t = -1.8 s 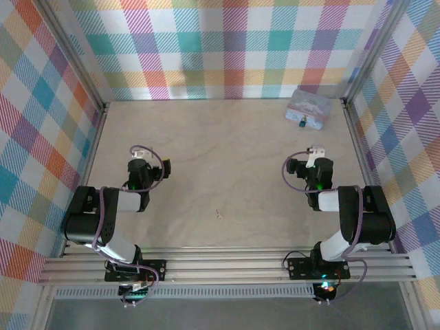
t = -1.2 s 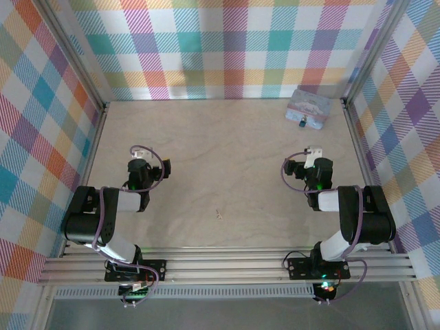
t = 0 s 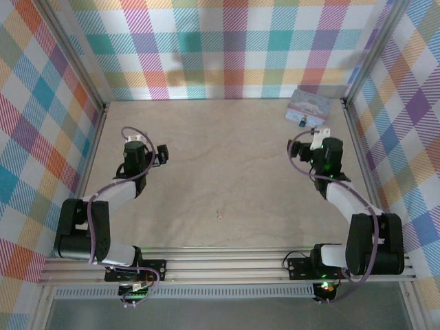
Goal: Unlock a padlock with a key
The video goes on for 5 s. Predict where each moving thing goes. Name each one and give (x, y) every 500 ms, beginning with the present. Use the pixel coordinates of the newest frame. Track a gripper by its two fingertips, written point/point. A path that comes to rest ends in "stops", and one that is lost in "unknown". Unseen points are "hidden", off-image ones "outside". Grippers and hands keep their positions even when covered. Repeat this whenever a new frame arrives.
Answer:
light blue tin box: (308, 109) (308, 109) (308, 109) (294, 112) (259, 122) (230, 142) (230, 145) (226, 146) (219, 146) (206, 148) (207, 149)
small teal padlock: (302, 122) hidden hidden hidden hidden hidden (239, 160) (234, 161) (226, 161) (205, 166) (204, 166)
robot's left gripper: (138, 148)/(162, 146) (155, 154)/(176, 148) (170, 164)/(189, 158) (174, 166)/(193, 161) (172, 165)/(192, 159) (167, 173)/(186, 165) (188, 175)/(198, 166) (199, 166)/(207, 159) (194, 160)/(203, 153) (175, 155)/(184, 148) (173, 157)/(185, 147)
robot's right gripper: (297, 139)/(321, 139) (286, 101)/(309, 104) (277, 103)/(298, 99) (274, 110)/(290, 104) (235, 140)/(251, 132) (202, 161)/(219, 153) (237, 106)/(258, 104) (231, 139)/(244, 140) (232, 139)/(243, 142) (214, 147)/(226, 151) (212, 147)/(231, 150)

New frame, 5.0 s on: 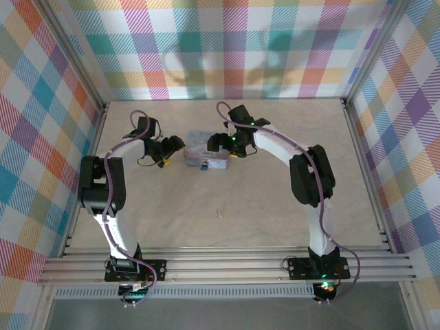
small metal keys on a ring: (219, 214) (219, 214) (219, 214) (219, 214) (219, 214) (219, 214) hidden hidden hidden (227, 171) (226, 171)
robot's left gripper: (173, 157)/(185, 147) (165, 162)/(179, 154) (173, 178)/(186, 172) (181, 189)/(194, 185) (207, 204)/(215, 204) (219, 212)/(227, 214) (219, 217)/(221, 217) (188, 213)/(188, 213) (204, 193)/(204, 193) (225, 169)/(225, 169) (225, 170)/(225, 170)
robot's right gripper: (212, 147)/(231, 150) (227, 156)/(243, 158) (214, 167)/(224, 167) (220, 150)/(230, 151) (234, 176)/(244, 178) (239, 187)/(250, 190) (240, 188)/(251, 191) (241, 183)/(252, 186) (245, 181)/(253, 184) (241, 175)/(246, 173) (230, 180)/(235, 174)

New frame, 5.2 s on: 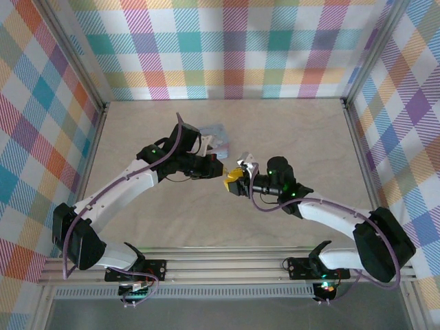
small metal keys on a ring: (226, 171) (226, 172) (223, 176) hidden hidden hidden (218, 170) (228, 166) (227, 164) stops
robot's left gripper: (225, 171)/(225, 171) (224, 172)/(224, 172) (209, 176)/(218, 172) (210, 184)/(215, 178) (216, 182)/(217, 180) (216, 181)/(216, 181) (219, 171)/(219, 171) (227, 166)/(227, 166) (226, 165)/(226, 165) stops
robot's right gripper: (225, 177)/(229, 171) (223, 173)/(223, 173) (227, 171)/(227, 171) (215, 177)/(216, 176) (215, 177)/(215, 177) (214, 180)/(219, 172) (250, 158)/(264, 155) (232, 161)/(238, 163) (230, 155)/(234, 158) (229, 154)/(229, 154) (226, 152)/(229, 155)

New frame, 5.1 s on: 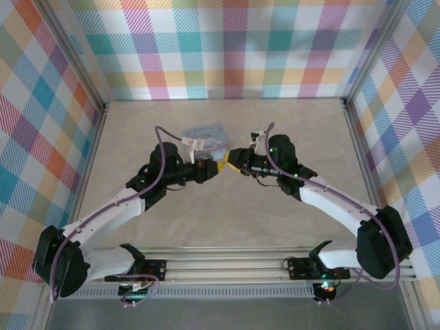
small metal keys on a ring: (224, 162) (224, 158) (227, 161) (230, 174) (228, 172) (225, 169) (221, 165) stops
robot's left gripper: (223, 165)/(223, 165) (220, 165)/(222, 165) (211, 168)/(218, 172) (220, 169)/(224, 173) (223, 171)/(226, 174) (225, 173)/(225, 173) (220, 170)/(220, 170) stops
robot's right gripper: (225, 153)/(228, 155) (223, 153)/(224, 153) (231, 150)/(231, 150) (229, 163)/(229, 163) (227, 160)/(227, 160) (224, 159)/(224, 159) (225, 155)/(232, 153) (222, 157)/(226, 157) stops

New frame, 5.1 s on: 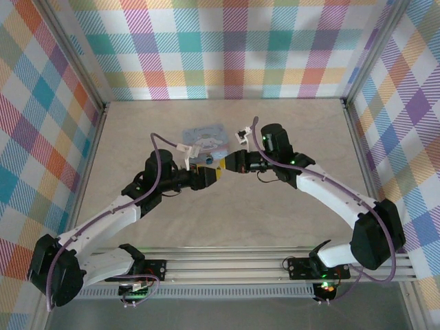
robot's left gripper: (215, 168)/(221, 172) (209, 170)/(216, 172) (218, 167)/(222, 168) (220, 167)/(222, 168) (217, 170)/(217, 170) (217, 171)/(217, 171) (218, 171)/(218, 171) (215, 164)/(218, 166) stops
robot's right gripper: (221, 159)/(221, 159) (229, 160)/(229, 160) (224, 160)/(224, 160) (222, 157)/(223, 156) (226, 155)/(230, 155) (221, 158)/(225, 157) (220, 160)/(220, 160) (221, 161)/(221, 161) (221, 158)/(221, 158) stops

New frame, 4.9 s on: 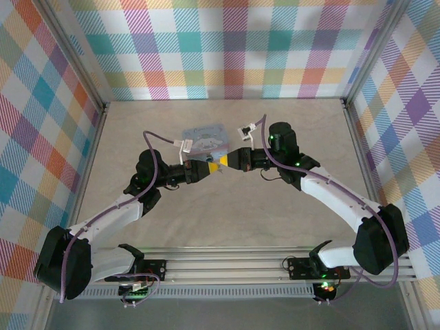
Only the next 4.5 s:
light blue tin box: (206, 143) (206, 143) (206, 143) (206, 143) (206, 143) (214, 149) (221, 155) stops
small teal padlock: (209, 159) (209, 159) (209, 159) (209, 159) (209, 159) (217, 166) (223, 172) hidden hidden hidden
small metal keys on a ring: (220, 168) (208, 165) (195, 162) hidden hidden hidden hidden hidden hidden (202, 183)
robot's left gripper: (217, 166)/(217, 166) (215, 168)/(215, 168) (193, 159)/(193, 159) (174, 151)/(174, 151) (180, 145)/(180, 145) (193, 151)/(193, 151) (199, 160)/(199, 160) (193, 166)/(193, 166) (201, 182)/(201, 182) (201, 183)/(201, 183)
robot's right gripper: (221, 156)/(221, 156) (219, 157)/(223, 156) (225, 140)/(235, 142) (221, 131)/(233, 133) (221, 134)/(230, 136) (230, 147)/(238, 148) (238, 147)/(249, 149) (232, 164)/(243, 164) (224, 170)/(233, 171) (222, 171)/(231, 171)

